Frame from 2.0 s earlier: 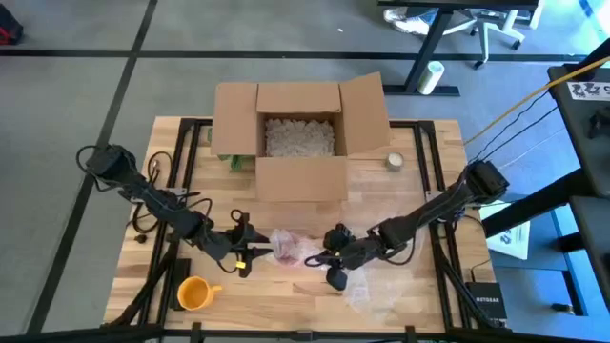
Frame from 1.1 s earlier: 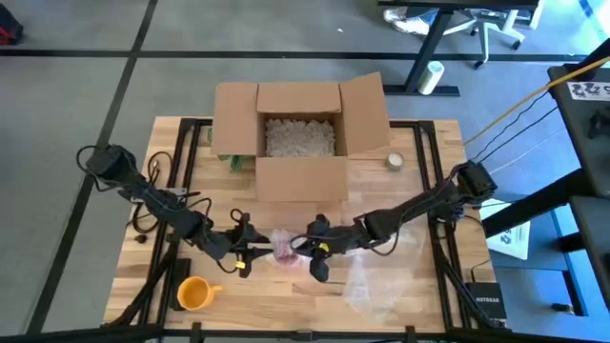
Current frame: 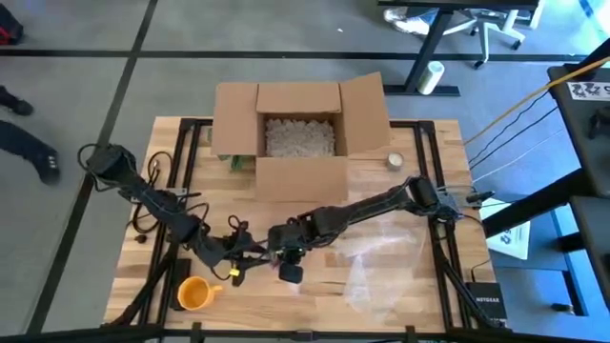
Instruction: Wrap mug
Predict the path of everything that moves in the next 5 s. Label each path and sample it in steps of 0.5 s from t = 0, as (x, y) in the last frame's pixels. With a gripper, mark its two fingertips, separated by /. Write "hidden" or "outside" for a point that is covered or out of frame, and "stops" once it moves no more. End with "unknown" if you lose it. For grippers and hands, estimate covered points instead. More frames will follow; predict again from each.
bubble-wrapped pink mug: (288, 253) (287, 255) (288, 255) (293, 254) (296, 252) (296, 252) (296, 252) (296, 252) (297, 254) (299, 256) (300, 259)
left gripper: (271, 260)/(268, 251) (263, 271)/(262, 261) (271, 262)/(269, 253) (280, 260)/(278, 250) (280, 261)/(278, 250) (281, 258)/(275, 247) (278, 259)/(272, 248) (273, 261)/(269, 251) (275, 259)/(270, 249) stops

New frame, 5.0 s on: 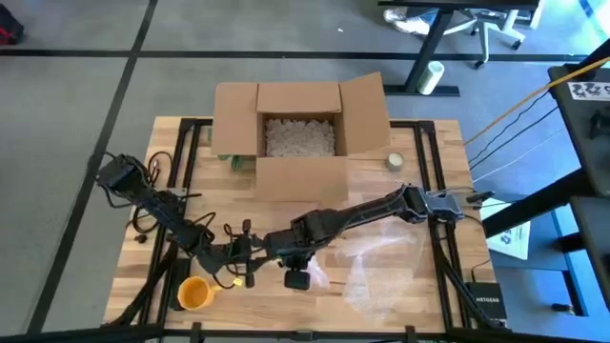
bubble-wrapped pink mug: (300, 259) (301, 260) (301, 260) (299, 261) (295, 261) (292, 264) (286, 269) (286, 269) (282, 268) (279, 281) (279, 285)
left gripper: (275, 256)/(272, 246) (275, 264)/(272, 254) (269, 272)/(267, 260) (265, 271)/(263, 261) (265, 269)/(262, 258) (263, 263)/(261, 253) (260, 254)/(258, 246) (255, 245)/(252, 235) stops

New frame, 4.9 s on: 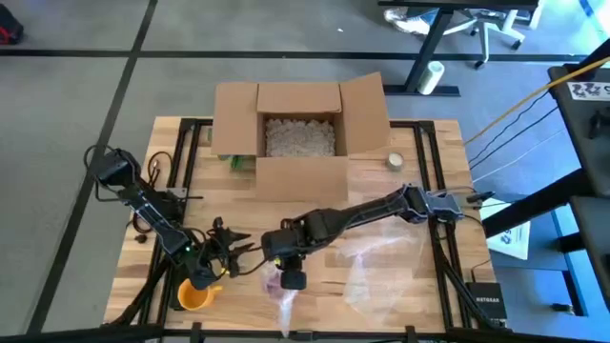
bubble-wrapped pink mug: (279, 285) (279, 285) (279, 285) (283, 283) (286, 282) (279, 261) (265, 205) (276, 155) (300, 139) stops
left gripper: (254, 243)/(251, 234) (254, 244)/(251, 235) (254, 244)/(252, 235) (255, 244)/(252, 235) (254, 244)/(252, 235) (254, 244)/(251, 235) (254, 244)/(251, 234) (259, 237)/(256, 229) (263, 228)/(261, 219) stops
right gripper: (279, 272)/(278, 254) (276, 277)/(274, 259) (274, 279)/(272, 262) (276, 276)/(275, 264) (276, 273)/(275, 263) (271, 251)/(271, 241) (266, 196)/(268, 185) (279, 143)/(283, 132) (296, 132)/(301, 122) (298, 139)/(302, 130) (296, 142)/(300, 130)

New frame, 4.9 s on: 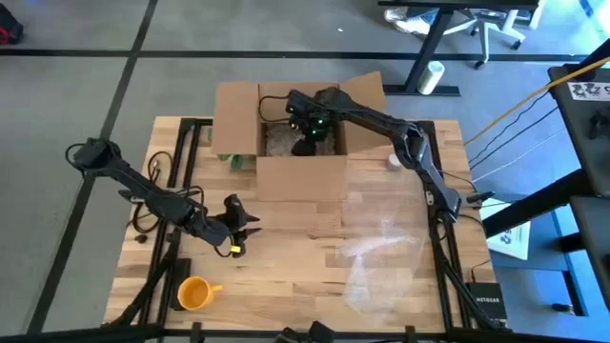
clear bubble wrap sheet: (380, 259) (380, 259) (380, 259) (380, 259) (380, 259) (380, 259) (380, 259) (380, 259) (379, 258) (350, 250) (334, 245)
left gripper: (262, 229)/(260, 219) (262, 230)/(260, 220) (262, 230)/(261, 221) (261, 230)/(260, 222) (260, 234)/(260, 225) (259, 240)/(259, 230) (259, 246)/(260, 236) (263, 240)/(263, 230) stops
right gripper: (296, 142)/(300, 131) (295, 142)/(301, 125) (297, 119)/(305, 103) (304, 153)/(309, 136) (325, 213)/(330, 196) (356, 291)/(361, 272) (384, 317)/(384, 298) (381, 289)/(379, 273) (364, 273)/(362, 265) (311, 259)/(311, 255) (297, 256)/(297, 252)

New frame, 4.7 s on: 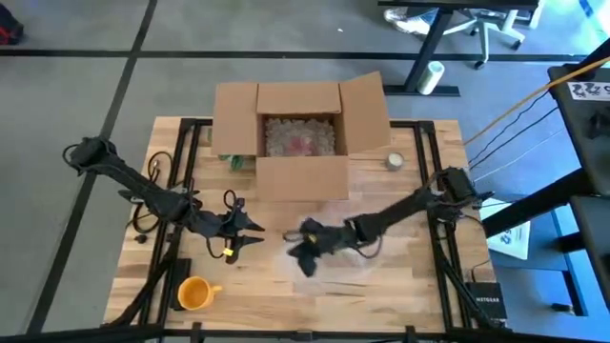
clear bubble wrap sheet: (335, 246) (333, 245) (331, 245) (329, 244) (325, 251) (325, 251) (326, 252) (326, 253) (325, 253) (320, 253) (316, 252)
left gripper: (265, 240)/(265, 231) (263, 243)/(263, 234) (261, 246)/(262, 237) (259, 249)/(260, 240) (257, 246)/(257, 237) (260, 234)/(259, 226) (263, 243)/(262, 236) (266, 251)/(265, 247) (267, 256)/(266, 253) (264, 254)/(263, 251) (257, 246)/(256, 244)
right gripper: (287, 253)/(288, 251) (303, 258)/(303, 254) (319, 262)/(319, 257) (335, 266)/(335, 260) (322, 266)/(322, 261) (325, 261)/(325, 256) (325, 261)/(325, 256) (325, 261)/(325, 256) (330, 260)/(330, 256) (341, 261)/(340, 256) (347, 264)/(346, 256)

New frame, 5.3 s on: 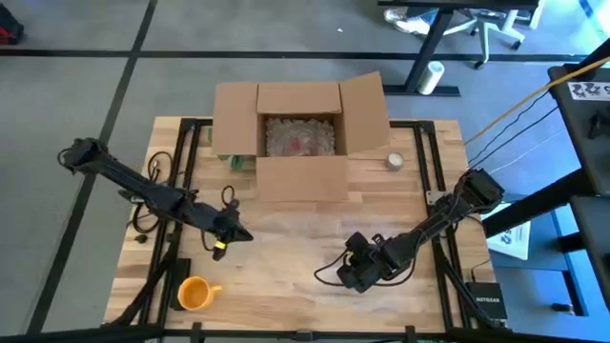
yellow mug: (196, 293) (196, 293) (196, 293) (196, 293) (196, 293) (196, 293) (196, 293) (196, 293) (198, 291) (209, 280) (216, 277)
left gripper: (254, 239)/(253, 237) (248, 233)/(248, 227) (241, 228)/(241, 220) (231, 228)/(230, 219) (219, 241)/(221, 232) (208, 256)/(211, 249) (197, 279)/(203, 273) (190, 293)/(198, 288) (189, 294)/(194, 291) (199, 285)/(205, 281) (207, 281)/(213, 277)
right gripper: (347, 265)/(346, 254) (311, 254)/(312, 242) (278, 250)/(281, 237) (251, 254)/(254, 242) (241, 258)/(243, 246) (253, 259)/(254, 249) (248, 259)/(250, 250) (248, 259)/(250, 250) (249, 261)/(251, 251) (271, 265)/(272, 254) (284, 273)/(285, 262)

